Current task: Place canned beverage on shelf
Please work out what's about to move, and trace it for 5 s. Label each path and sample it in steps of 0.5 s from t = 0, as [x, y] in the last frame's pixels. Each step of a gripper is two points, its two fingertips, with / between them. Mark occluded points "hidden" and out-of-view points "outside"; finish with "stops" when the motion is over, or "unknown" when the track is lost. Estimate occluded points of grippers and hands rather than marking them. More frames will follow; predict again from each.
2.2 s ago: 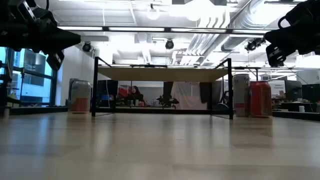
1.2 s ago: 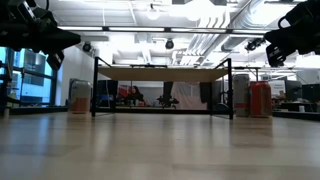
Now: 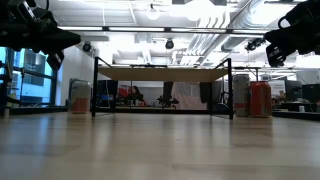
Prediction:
robot's right gripper: [266, 37]/[266, 37] [266, 37]/[266, 37] [266, 37]/[266, 37] [265, 9]/[265, 9] [252, 16]/[252, 16] [244, 9]/[249, 26] [248, 44]/[266, 48] [256, 69]/[272, 70] [255, 73]/[265, 72] [255, 72]/[263, 72] [259, 73]/[269, 72]

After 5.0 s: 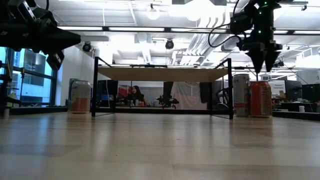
red soda can: [261, 99] [261, 99] [261, 99] [261, 99] [262, 98] [269, 91] [259, 42] [202, 6] [191, 34] [194, 43] [194, 43]
robot's left gripper: [81, 41]/[81, 41] [81, 41]/[81, 41] [81, 41]/[81, 41] [81, 41]/[81, 41] [81, 41]/[81, 41] [81, 41]/[81, 41] [81, 41]/[81, 41] [81, 41]/[81, 41] [81, 41]/[81, 41] [84, 21]/[84, 21] outside
robot's right gripper: [259, 73]/[269, 72] [254, 80]/[263, 80] [254, 86]/[262, 85] [254, 90]/[263, 89] [257, 89]/[263, 89] [265, 80]/[271, 79] [261, 27]/[267, 40] outside [194, 25]/[198, 33] [196, 31]/[201, 37] [196, 30]/[201, 37]

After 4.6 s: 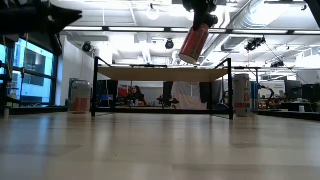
red soda can: [194, 44] [194, 43] [186, 42] [173, 42] [180, 39] [189, 35] [218, 44] [213, 50] [197, 49] [184, 48] [187, 49]
robot's left gripper: [83, 14]/[83, 14] [106, 0]/outside [146, 38]/[151, 29] [135, 10]/[138, 0] [124, 15]/[128, 6] [139, 32]/[144, 24] [141, 34]/[146, 26] [154, 35]/[160, 27] [169, 39]/[175, 32] [167, 38]/[171, 31] [172, 46]/[172, 46]
robot's right gripper: [196, 30]/[201, 37] [196, 30]/[201, 37] [196, 30]/[201, 37] [175, 28]/[182, 36] [173, 36]/[181, 42] [191, 21]/[198, 28] [218, 32]/[226, 37] [211, 39]/[217, 44] [196, 36]/[203, 42] [185, 34]/[192, 42] [186, 35]/[193, 42]

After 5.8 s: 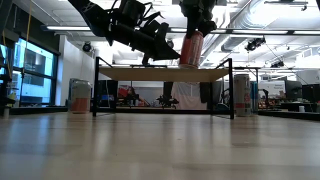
robot's left gripper: [178, 58]/[178, 58] [179, 66]/[179, 66] [179, 67]/[179, 67] [176, 63]/[176, 63] [164, 28]/[164, 28] [151, 3]/[151, 3] [151, 2]/[151, 2] [150, 2]/[150, 2] outside [124, 2]/[124, 2] outside
robot's right gripper: [188, 38]/[195, 44] [186, 39]/[194, 45] [185, 39]/[194, 45] [186, 40]/[194, 45] [185, 41]/[191, 44] [183, 41]/[188, 45] [182, 40]/[188, 45] [183, 41]/[189, 46] [191, 25]/[196, 33] [199, 12]/[203, 26] [199, 21]/[208, 41]

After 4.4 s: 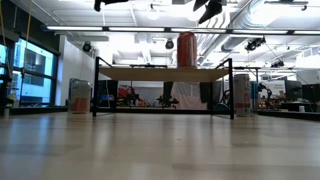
red soda can: [187, 51] [187, 51] [187, 51] [187, 51] [188, 50] [193, 48] [196, 45] [200, 46] [200, 53] [199, 57] [199, 59]
robot's left gripper: [128, 1]/[128, 1] outside outside outside outside [116, 0]/[116, 0] [116, 0]/[116, 0] outside stops
robot's right gripper: [194, 12]/[200, 24] [203, 14]/[209, 36] [188, 40]/[208, 47] [176, 49]/[197, 54] [175, 51]/[195, 57] [177, 50]/[191, 54] [188, 42]/[195, 47] [193, 41]/[195, 49] [192, 55]/[193, 62] [192, 58]/[194, 64] [192, 60]/[196, 66]

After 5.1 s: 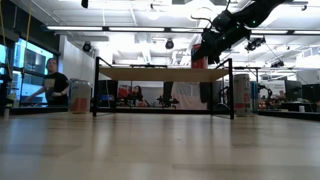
robot's right gripper: [192, 60]/[196, 66] [193, 61]/[198, 68] [205, 46]/[208, 54] [220, 34]/[227, 49] [205, 35]/[223, 39] [190, 50]/[210, 54] [189, 54]/[209, 58] [190, 57]/[208, 61] [187, 58]/[200, 62] [188, 47]/[194, 53] [190, 50]/[192, 58]

